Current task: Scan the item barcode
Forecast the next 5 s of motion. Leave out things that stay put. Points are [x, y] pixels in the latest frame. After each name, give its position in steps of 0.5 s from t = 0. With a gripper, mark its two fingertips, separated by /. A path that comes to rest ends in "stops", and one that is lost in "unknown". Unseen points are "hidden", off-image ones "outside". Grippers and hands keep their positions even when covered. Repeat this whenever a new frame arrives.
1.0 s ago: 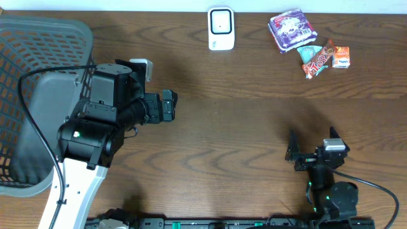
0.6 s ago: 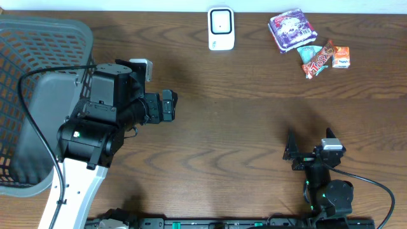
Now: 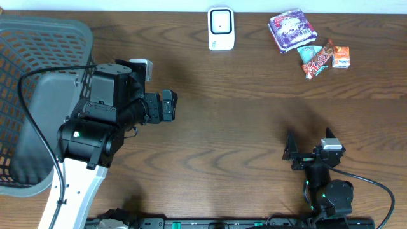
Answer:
left gripper: [114, 93]/[176, 96] [114, 93]/[176, 96] [108, 99]/[170, 102] [102, 119]/[149, 120] [103, 122]/[141, 123] [107, 124]/[144, 127] [111, 126]/[148, 130] stops

